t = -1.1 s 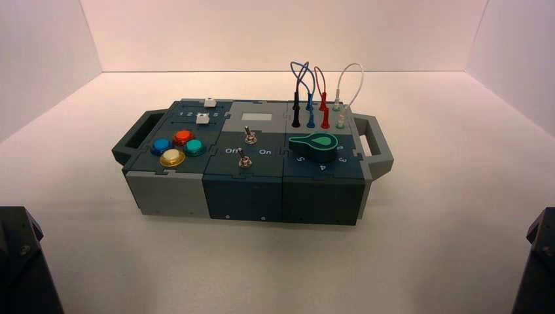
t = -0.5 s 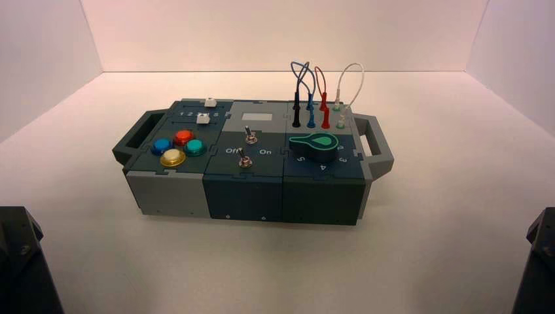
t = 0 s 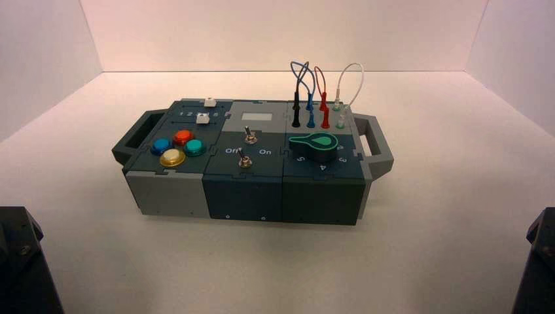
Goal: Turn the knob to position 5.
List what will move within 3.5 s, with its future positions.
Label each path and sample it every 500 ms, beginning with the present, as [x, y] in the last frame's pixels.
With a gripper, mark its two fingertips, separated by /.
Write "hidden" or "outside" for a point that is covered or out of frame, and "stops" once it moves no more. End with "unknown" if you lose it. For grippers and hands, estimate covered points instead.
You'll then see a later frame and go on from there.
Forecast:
left gripper: outside [120, 14]/[124, 12] [143, 36]/[148, 33] [159, 53]/[163, 51] stops
right gripper: outside [411, 44]/[408, 40] [382, 76]/[378, 73] [340, 103]/[336, 101] [311, 120]/[308, 117] [301, 130]/[299, 127] [301, 137]/[298, 134] [300, 144]/[298, 141]

